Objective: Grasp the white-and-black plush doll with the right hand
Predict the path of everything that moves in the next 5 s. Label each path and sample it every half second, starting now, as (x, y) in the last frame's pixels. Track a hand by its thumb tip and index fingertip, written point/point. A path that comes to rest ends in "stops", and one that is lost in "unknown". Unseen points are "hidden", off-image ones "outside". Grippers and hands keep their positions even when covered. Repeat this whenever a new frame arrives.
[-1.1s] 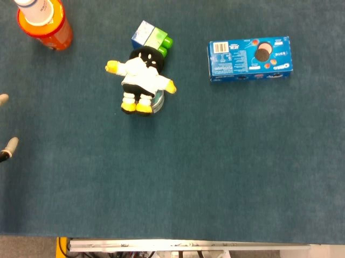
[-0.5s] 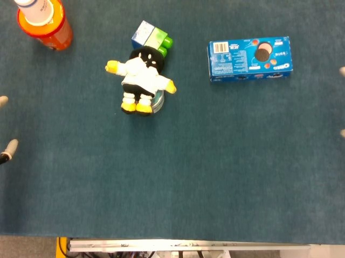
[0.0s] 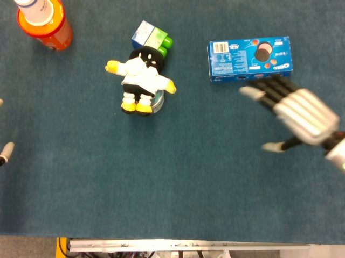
left robot hand: (12, 143)/(2, 101) (11, 144)/(1, 103) (8, 144)/(0, 104) (4, 143)/(0, 103) outside outside outside outside outside outside outside
right robot hand: (263, 147)/(240, 90) (203, 152)/(179, 97) (168, 144)/(149, 91) (151, 137)/(132, 85) (143, 133)/(124, 81) (134, 130)/(115, 78) (130, 131)/(112, 80) (130, 136)/(109, 85) (129, 135)/(109, 84) (133, 139)/(111, 88) (135, 132)/(116, 81)

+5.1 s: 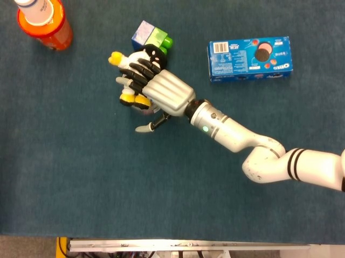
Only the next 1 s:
right robot hand: (136, 130)/(117, 80) (147, 131)/(128, 78) (249, 111)/(234, 52)

